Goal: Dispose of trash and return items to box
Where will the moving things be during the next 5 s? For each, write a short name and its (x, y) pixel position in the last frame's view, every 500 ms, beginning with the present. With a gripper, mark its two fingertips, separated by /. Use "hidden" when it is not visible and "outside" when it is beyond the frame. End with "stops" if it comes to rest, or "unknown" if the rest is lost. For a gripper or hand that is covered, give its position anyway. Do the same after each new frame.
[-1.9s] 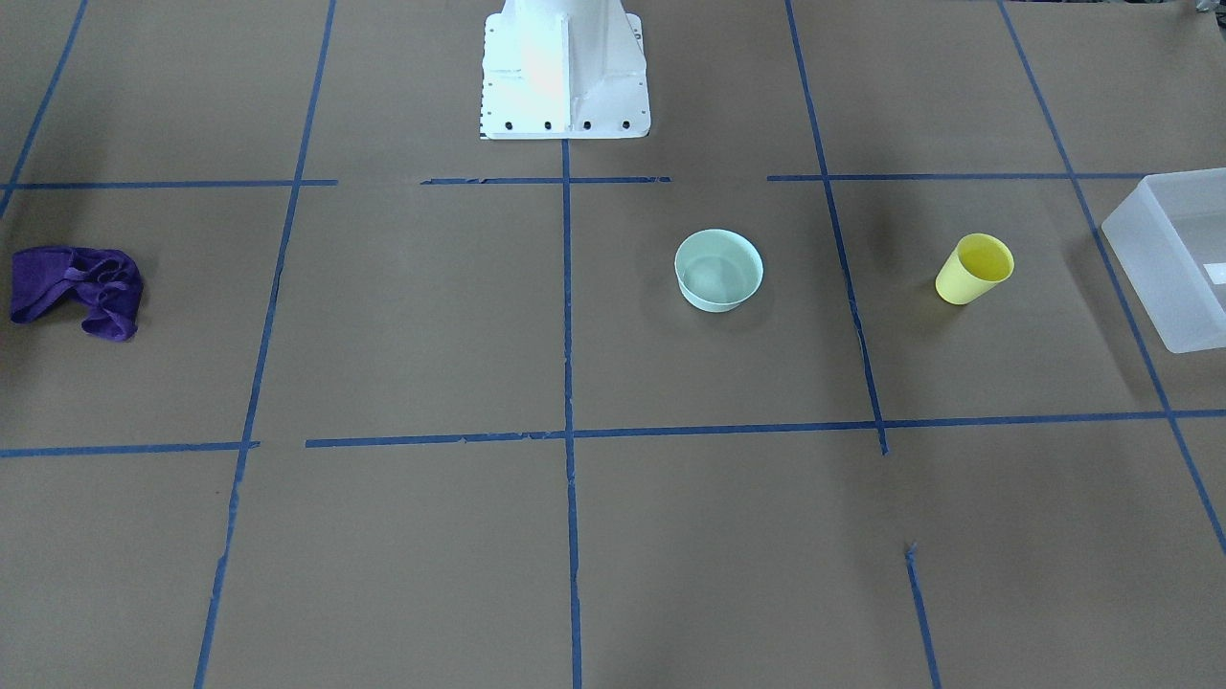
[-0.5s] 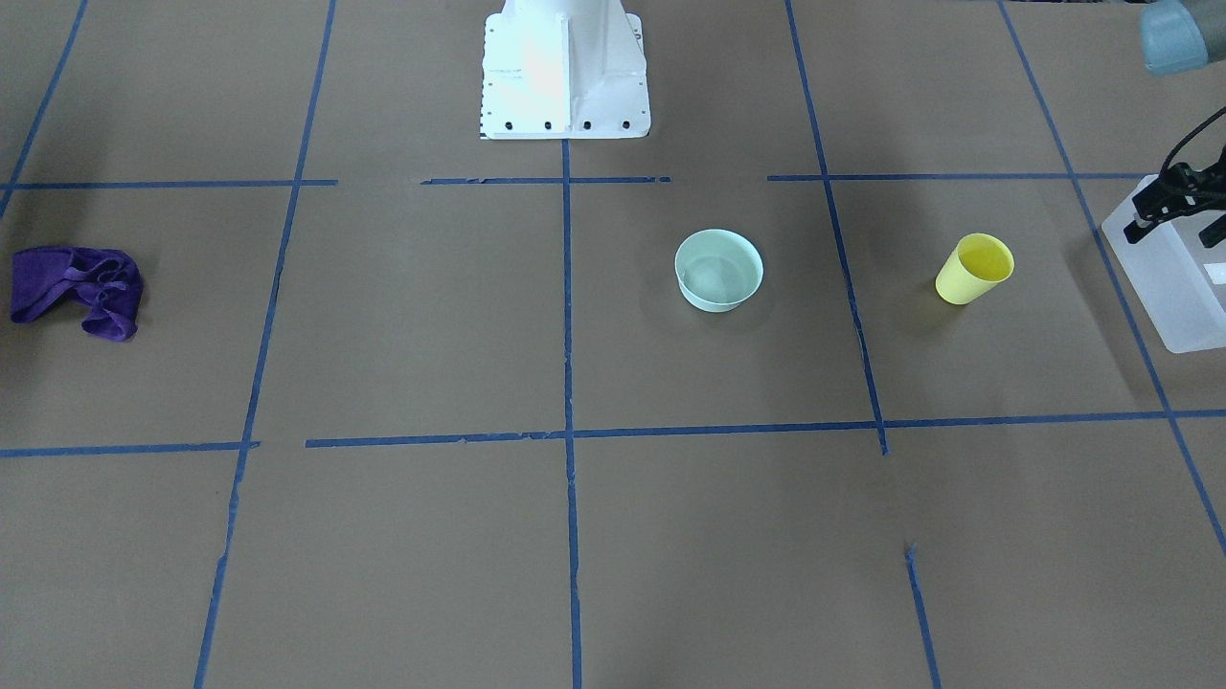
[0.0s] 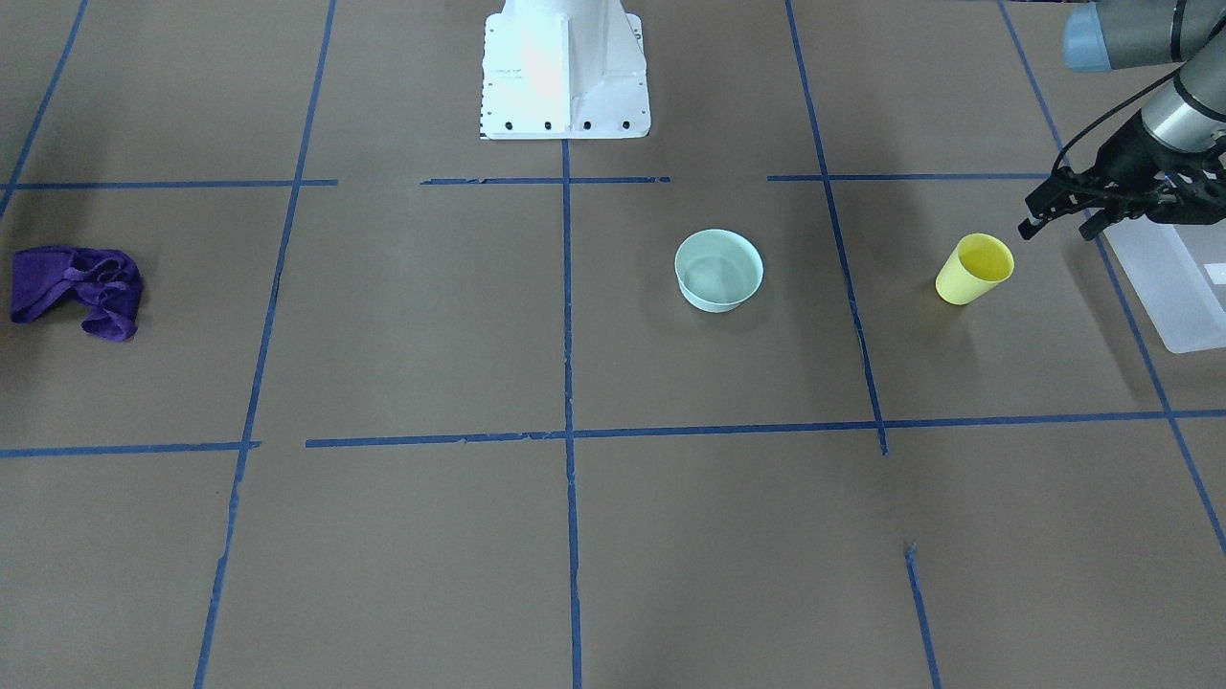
yellow cup: (973, 270) (973, 270) (973, 270) (983, 266) (1017, 253) (1038, 245) hidden hidden hidden hidden hidden
purple cloth: (77, 289) (77, 289) (77, 289) (77, 289) (77, 289) (77, 289) (77, 289) (77, 289) (78, 293) (80, 299) (54, 302)
robot's left gripper: (1083, 236)/(1026, 235) (1042, 251)/(987, 252) (1018, 260)/(967, 261) (984, 266)/(978, 265) (1002, 250)/(1000, 250) (1114, 256)/(1112, 256) outside outside outside outside outside
robot's right gripper: outside outside outside outside outside outside (76, 285)/(7, 286) (117, 272)/(48, 273) (116, 272)/(64, 273) (90, 276)/(87, 276) (40, 262)/(36, 262)

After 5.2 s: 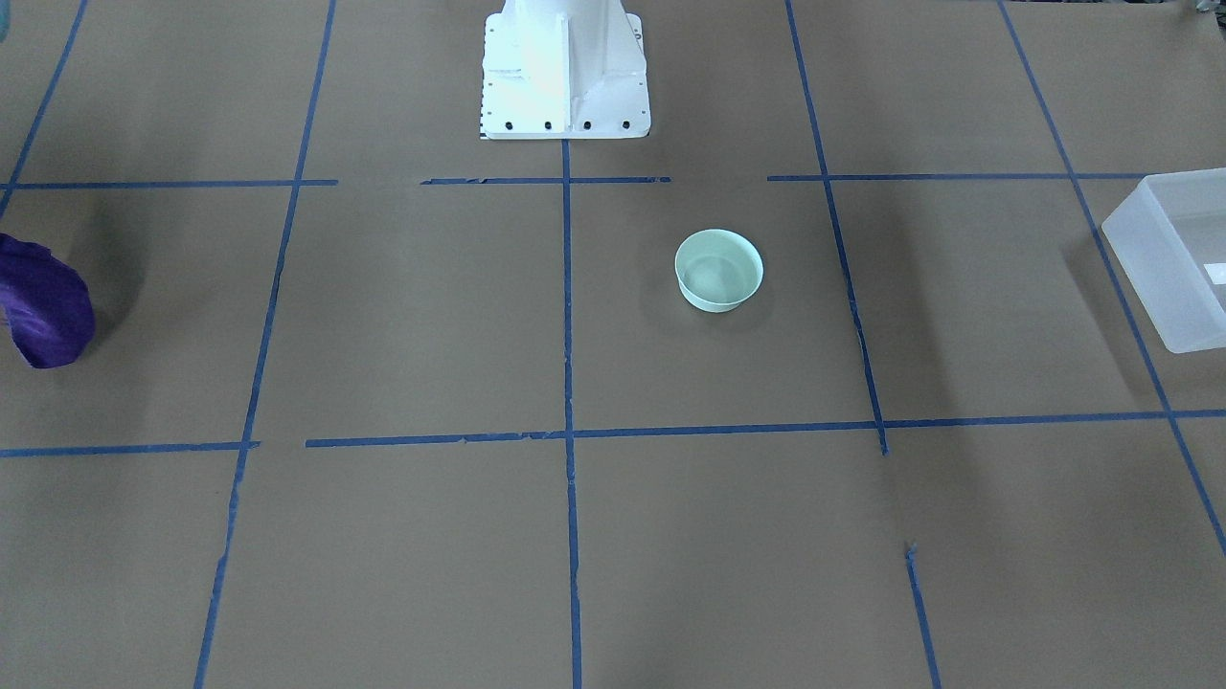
yellow cup: hidden hidden (1222, 255) (1216, 258) (1203, 264) stops
robot's left gripper: outside outside outside outside outside outside outside outside (1161, 287)/(1080, 281) (1035, 283)/(964, 279) (900, 268)/(838, 268)

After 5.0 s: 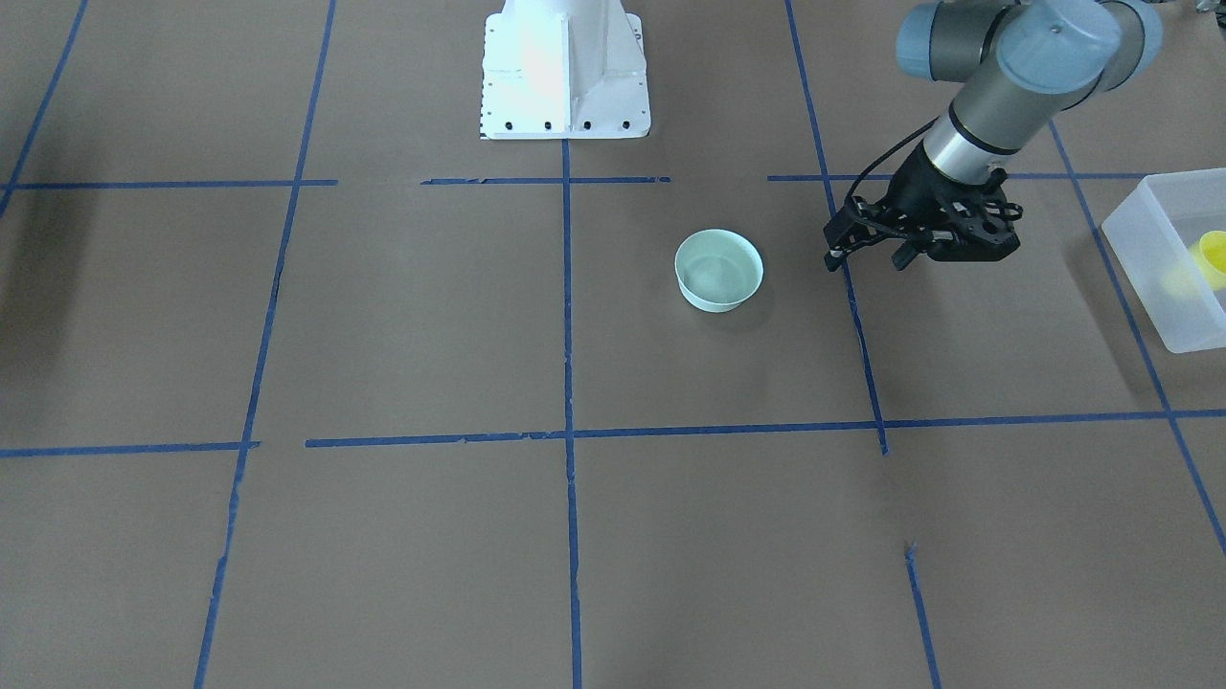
pale green bowl: (718, 270) (718, 270) (717, 268) (715, 266) (769, 279) (885, 297) (1067, 312) hidden hidden hidden hidden
robot's left gripper: (894, 266)/(831, 267) (797, 252)/(739, 256) (775, 259)/(723, 266) (754, 266)/(741, 267) (775, 272)/(773, 272) (920, 302)/(918, 303) (1124, 316)/(1122, 316) outside outside outside outside

